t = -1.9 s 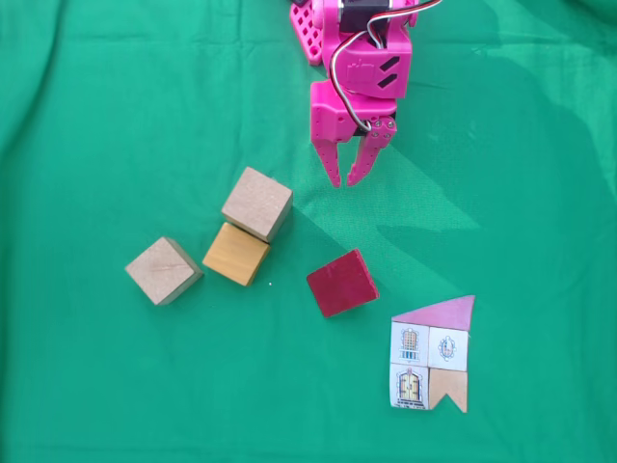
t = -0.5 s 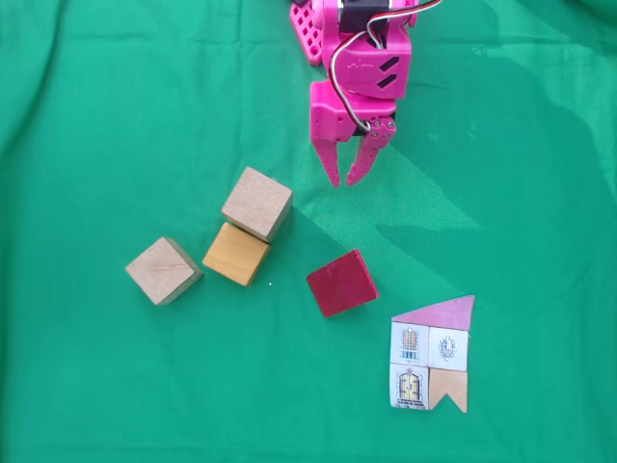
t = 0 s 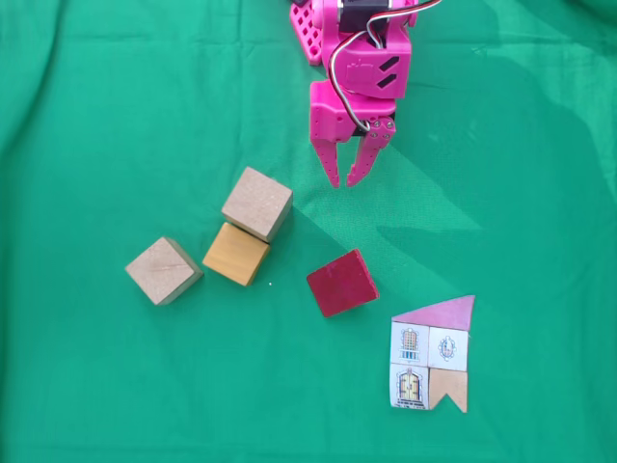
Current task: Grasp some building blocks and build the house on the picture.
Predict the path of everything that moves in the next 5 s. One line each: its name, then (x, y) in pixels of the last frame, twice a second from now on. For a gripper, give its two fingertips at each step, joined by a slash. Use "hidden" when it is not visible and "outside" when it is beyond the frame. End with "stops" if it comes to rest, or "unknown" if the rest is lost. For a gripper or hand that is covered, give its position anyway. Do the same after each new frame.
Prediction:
pink gripper: (336, 187)/(348, 186) (338, 192)/(351, 191) (345, 194)/(360, 192) (341, 206)/(356, 205) (333, 218)/(349, 219) (296, 222)/(311, 225) (223, 203)/(236, 209) (172, 214)/(182, 221) (154, 246)/(164, 255) (155, 263)/(166, 273) (156, 272)/(173, 287)

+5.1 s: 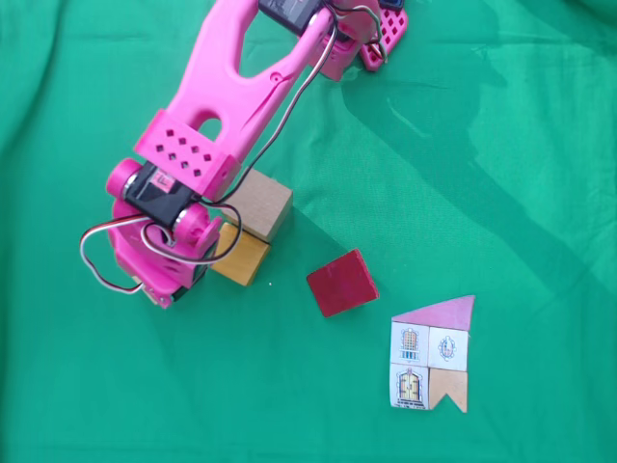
pink gripper: (156, 272)/(174, 289) (157, 276)/(193, 313) (148, 286)/(189, 326) (154, 272)/(196, 314) (148, 260)/(189, 304) (131, 247)/(169, 291) (131, 249)/(164, 294) (136, 251)/(176, 305) (143, 252)/(182, 305) (147, 253)/(182, 300) (150, 254)/(182, 296)

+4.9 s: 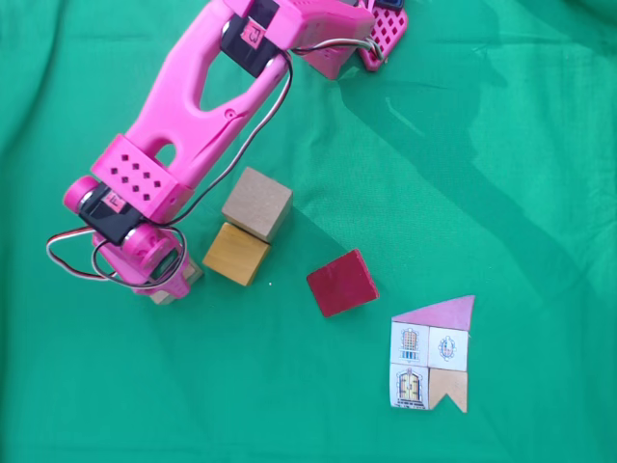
plain wooden cube: (164, 271) (162, 270) (160, 269) (148, 277) (135, 287) (182, 327) (198, 303) (215, 279) (220, 273) (225, 267) (226, 264)
pink gripper: (150, 255)/(182, 296) (148, 253)/(180, 295) (147, 252)/(177, 293) (133, 258)/(168, 302) (121, 268)/(161, 312) (162, 308)/(213, 343) (178, 286)/(229, 321) (193, 264)/(245, 300) (199, 259)/(249, 295) (204, 254)/(254, 289) (206, 252)/(256, 287)

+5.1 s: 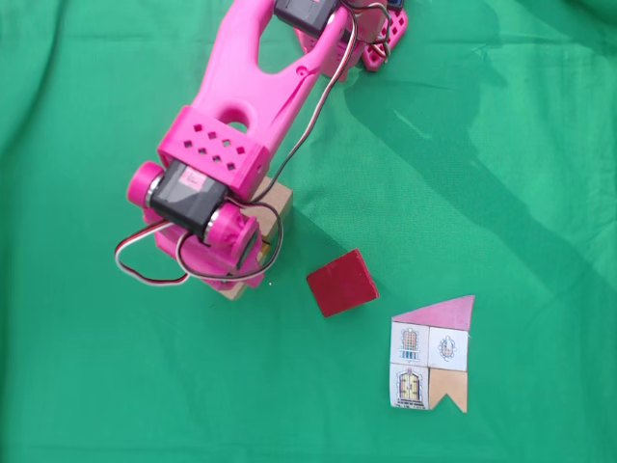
plain wooden cube: (227, 264) (231, 258) (236, 251) (237, 250) (229, 247) stops
pink gripper: (206, 252)/(256, 287) (211, 245)/(261, 278) (215, 239)/(266, 270) (216, 237)/(267, 268) (201, 229)/(259, 266) (200, 230)/(260, 268) (196, 231)/(264, 268) (236, 250)/(304, 278) (268, 277)/(305, 290) (276, 304)/(300, 309) (293, 303)/(315, 306)

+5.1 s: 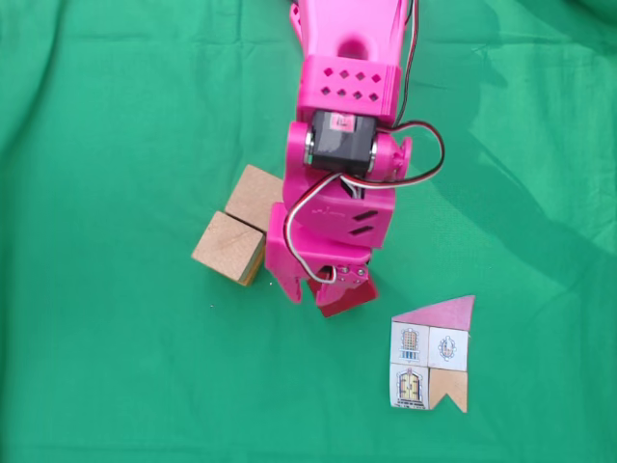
pink gripper: (297, 302)/(319, 304) (299, 303)/(320, 305) (300, 292)/(321, 294) (306, 298)/(328, 299) (323, 300)/(344, 301) (322, 300)/(343, 301) (322, 298)/(342, 303) (314, 293)/(331, 302) (303, 282)/(317, 293) (318, 274)/(333, 285) (348, 276)/(364, 285)

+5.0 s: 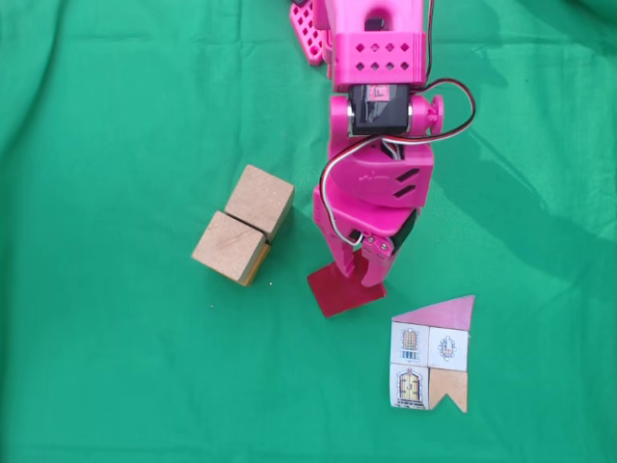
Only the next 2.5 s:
red rectangular block: (347, 283) (377, 272) (401, 258) stops
pink gripper: (348, 276)/(364, 285) (370, 264)/(387, 272) (368, 247)/(385, 255) (369, 227)/(385, 238) (384, 223)/(402, 244) (392, 222)/(415, 257)

